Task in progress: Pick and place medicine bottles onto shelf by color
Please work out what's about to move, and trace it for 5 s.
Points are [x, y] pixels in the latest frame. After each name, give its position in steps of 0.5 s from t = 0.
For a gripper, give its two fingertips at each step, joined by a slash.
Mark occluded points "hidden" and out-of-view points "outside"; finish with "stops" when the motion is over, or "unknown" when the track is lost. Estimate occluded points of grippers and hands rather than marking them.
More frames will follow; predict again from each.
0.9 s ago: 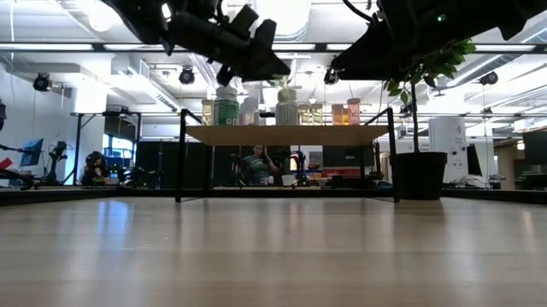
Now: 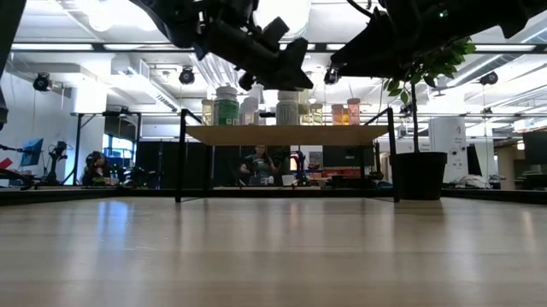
small yellow medicine bottle: [301, 93] [297, 108] stops
robot's left gripper: [301, 87]/[307, 85] [298, 98]/[305, 97] [294, 99]/[304, 98] [293, 96]/[304, 94] [288, 75]/[298, 72] [256, 6]/outside [185, 26]/[181, 16] [146, 54]/[146, 54] [143, 95]/[143, 95] [144, 102]/[144, 102] [144, 100]/[144, 100]
robot's right gripper: [332, 57]/[338, 70] [332, 57]/[338, 70] [332, 57]/[338, 70] [332, 58]/[338, 70] [332, 55]/[338, 68] outside outside [435, 56]/[435, 56] [439, 75]/[439, 75] [436, 88]/[436, 88] [436, 88]/[436, 88]

